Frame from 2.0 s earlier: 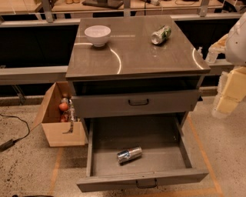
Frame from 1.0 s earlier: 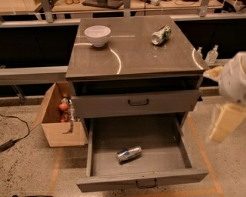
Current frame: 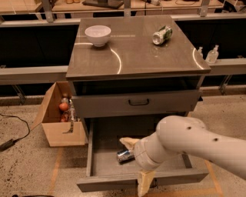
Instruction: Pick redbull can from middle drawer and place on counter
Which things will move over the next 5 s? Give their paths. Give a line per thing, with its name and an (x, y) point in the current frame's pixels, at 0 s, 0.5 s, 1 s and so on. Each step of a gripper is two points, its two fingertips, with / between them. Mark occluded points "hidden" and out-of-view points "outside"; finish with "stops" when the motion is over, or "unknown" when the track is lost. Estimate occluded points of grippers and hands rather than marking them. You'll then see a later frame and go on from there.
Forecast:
silver and blue Red Bull can: (129, 154) (129, 154) (129, 154) (129, 154) (129, 154) (129, 154) (129, 154) (129, 154) (127, 153) (123, 151) (121, 149)
gripper with yellow fingers: (120, 140)/(141, 195) (119, 132)/(141, 184) (123, 135)/(143, 185) (127, 131)/(147, 175) (131, 127)/(152, 165) (130, 125)/(149, 161) (128, 126)/(145, 160) (126, 127)/(142, 160) (126, 132)/(137, 158) (125, 138)/(132, 154) (124, 140)/(129, 152)

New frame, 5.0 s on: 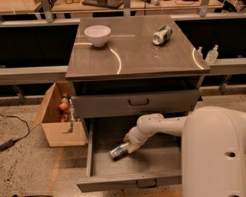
silver and blue Red Bull can: (121, 149) (127, 148) (134, 150) (141, 148) (147, 131) (153, 114) (155, 90) (150, 66) (145, 46) (145, 39) (144, 43)
gripper with yellow fingers: (124, 140)/(129, 152) (131, 138)/(136, 153) (140, 139)/(145, 157) (148, 136)/(153, 157) (155, 118)/(160, 140) (162, 100)/(167, 124) (165, 76)/(170, 100) (160, 51)/(164, 76) (153, 31)/(157, 54) (151, 24)/(157, 45) (148, 22)/(156, 45)

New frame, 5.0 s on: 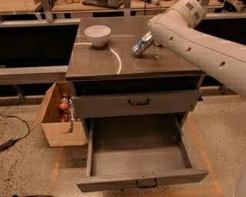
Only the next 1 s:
gripper with yellow fingers: (148, 22)/(156, 45) (146, 17)/(160, 58) (147, 18)/(164, 63)

